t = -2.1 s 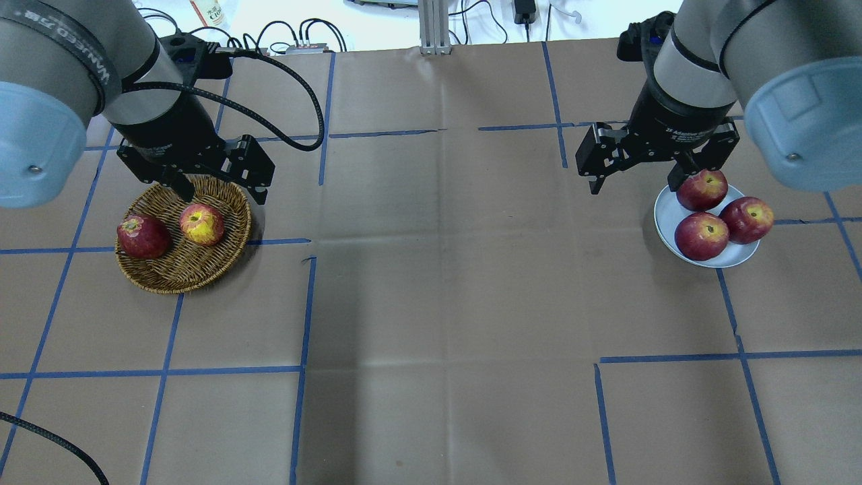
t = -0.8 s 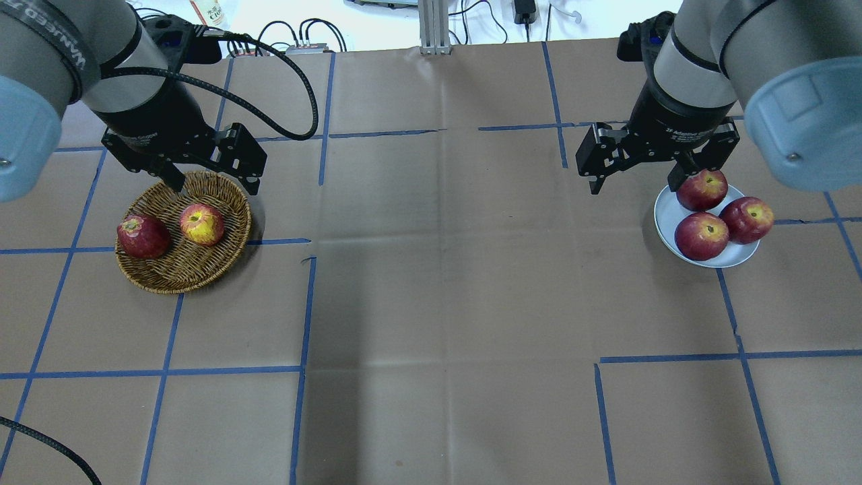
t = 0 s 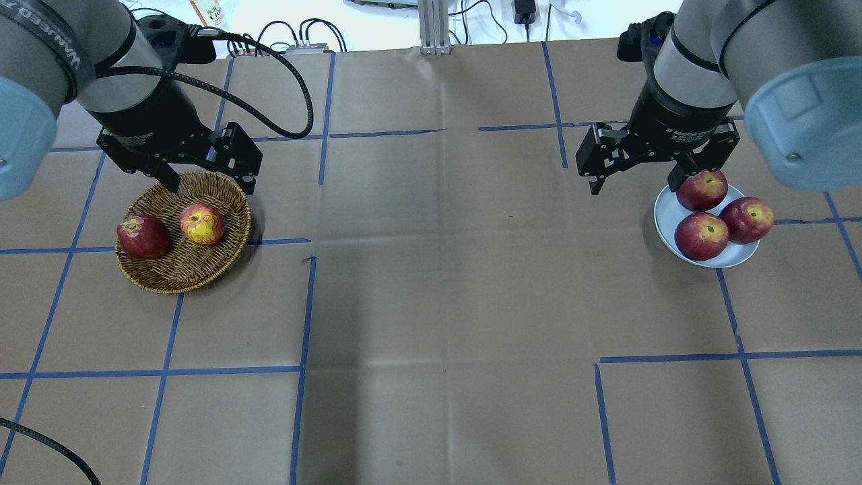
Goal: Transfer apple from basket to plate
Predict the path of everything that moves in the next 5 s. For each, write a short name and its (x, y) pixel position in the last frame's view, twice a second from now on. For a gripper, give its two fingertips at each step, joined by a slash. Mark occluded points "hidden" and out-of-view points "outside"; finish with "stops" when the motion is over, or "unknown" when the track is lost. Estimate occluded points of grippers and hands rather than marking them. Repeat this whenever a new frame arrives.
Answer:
red-yellow apple: (202, 224) (202, 224) (202, 224) (202, 224) (202, 224) (202, 224) (201, 223) (200, 222) (264, 205) (363, 222) (414, 239)
robot's left gripper: (181, 186)/(249, 188) (160, 181)/(228, 181) (125, 183)/(184, 190) (144, 208)/(192, 216) (166, 208)/(209, 218) (178, 219)/(219, 227) (188, 226)/(224, 233) (198, 222)/(223, 227) (257, 204)/(285, 208) (361, 227)/(390, 227) (401, 241)/(429, 241)

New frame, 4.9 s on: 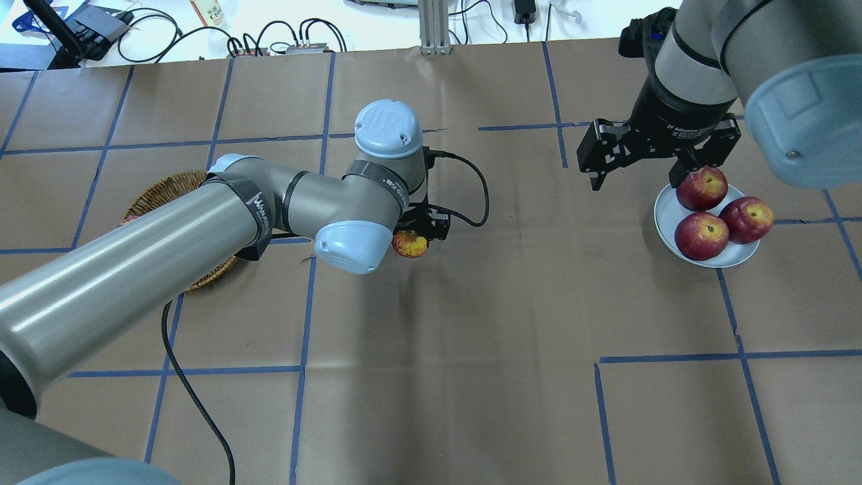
red-yellow apple: (411, 240) (423, 235) (446, 232) stops
robot's left gripper: (396, 242)/(424, 242) (417, 235)/(444, 235) (429, 233)/(456, 235) (429, 236)/(458, 237) (419, 224)/(466, 226) (374, 196)/(428, 199) (270, 193)/(335, 194) (224, 200)/(297, 199) (240, 204)/(311, 199) (247, 225)/(316, 221) (235, 231)/(303, 226)
robot's right gripper: (599, 182)/(670, 180) (599, 183)/(670, 181) (599, 183)/(670, 181) (599, 182)/(670, 180) (599, 179)/(671, 177) (597, 168)/(668, 166) (581, 152)/(650, 151) (514, 146)/(577, 148) (443, 159)/(498, 164) (421, 188)/(471, 192) (427, 213)/(474, 216)

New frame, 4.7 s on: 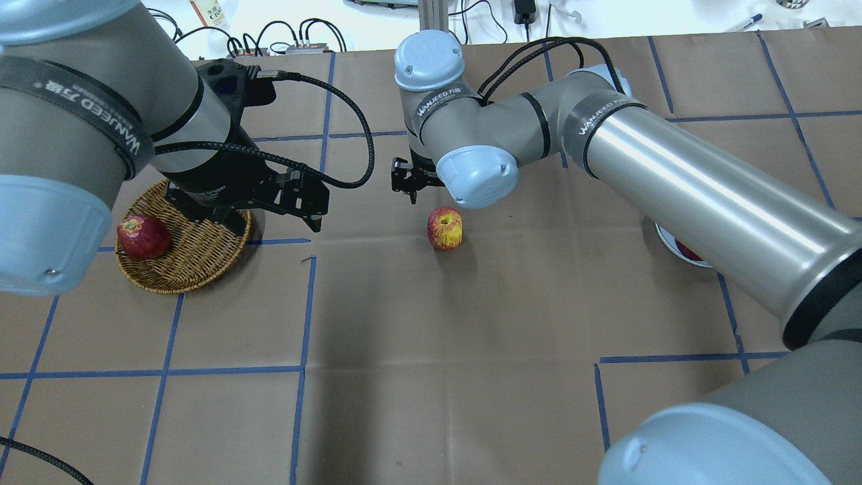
red-yellow apple: (444, 228) (444, 230) (458, 214) (474, 195) (500, 178) (629, 174) (741, 174) (740, 196) (737, 205) (733, 201) (729, 197)
robot's left gripper: (243, 231)/(312, 227) (228, 229)/(298, 225) (204, 227)/(275, 230) (184, 220)/(256, 230) (184, 226)/(256, 237) stops
robot's right gripper: (424, 202)/(472, 205) (429, 221)/(476, 225) (432, 225)/(473, 228) (437, 210)/(465, 213) (479, 173)/(511, 175) (614, 153)/(649, 152) (726, 172)/(760, 170) (729, 201)/(760, 198) (724, 204)/(755, 202) (724, 200)/(758, 197) (721, 190)/(774, 185)

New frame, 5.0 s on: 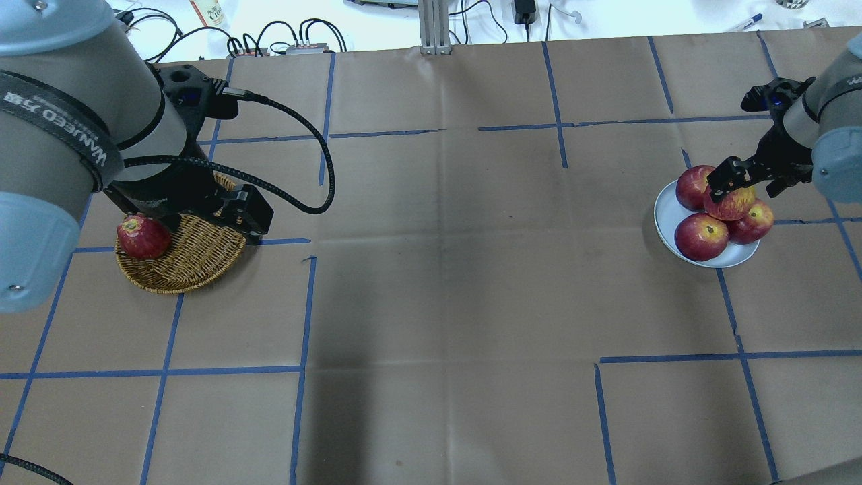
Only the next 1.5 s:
robot's right gripper: (722, 189)/(775, 184) (733, 152)/(792, 147) (661, 147)/(730, 147) (599, 171)/(671, 170)

